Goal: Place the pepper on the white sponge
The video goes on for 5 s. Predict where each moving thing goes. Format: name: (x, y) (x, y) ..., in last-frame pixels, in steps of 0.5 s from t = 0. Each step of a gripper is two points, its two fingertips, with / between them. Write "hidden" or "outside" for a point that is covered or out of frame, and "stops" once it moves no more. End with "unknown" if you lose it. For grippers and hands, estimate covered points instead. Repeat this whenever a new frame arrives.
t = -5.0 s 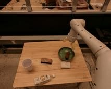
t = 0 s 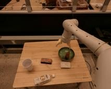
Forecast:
dark red pepper: (67, 55) (67, 55) (67, 55) (66, 55) (66, 56) (65, 56) (65, 56) (64, 56) (64, 56) stops
robot's right gripper: (68, 48)/(57, 47) (69, 52)/(58, 50) (70, 58)/(60, 55) (69, 60)/(59, 57) (68, 58)/(59, 55) (66, 57)/(60, 56) (65, 57)/(60, 55) (65, 57)/(60, 55) (65, 56)/(60, 54) (65, 57)/(59, 55) (65, 57)/(60, 55)

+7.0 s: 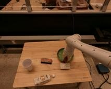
dark red pepper: (66, 59) (65, 60) (68, 62) (67, 63) (67, 64) (67, 65) (66, 66) (66, 65) (65, 65) (64, 65) (64, 64)
robot's right gripper: (65, 59)/(65, 58) (65, 59)/(64, 58) (67, 61)/(67, 61) (67, 62)/(66, 61) (66, 62)/(66, 62) (66, 64)/(65, 63) (66, 64)/(66, 64) (65, 64)/(64, 63) (64, 62)/(64, 62) (63, 61)/(63, 61) (66, 64)/(65, 63)

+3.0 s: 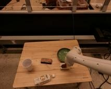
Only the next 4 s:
dark red pepper: (66, 66) (66, 65) (65, 65) (64, 65) (64, 64) (63, 64) (62, 64) (62, 63) (61, 63)
robot's right gripper: (66, 64)/(66, 64) (65, 64)/(64, 63) (64, 62)/(64, 62) (63, 61)/(63, 61) (66, 64)/(65, 63) (65, 63)/(64, 62) (63, 59)/(63, 58) (62, 61)/(62, 61) (60, 61)/(60, 61)

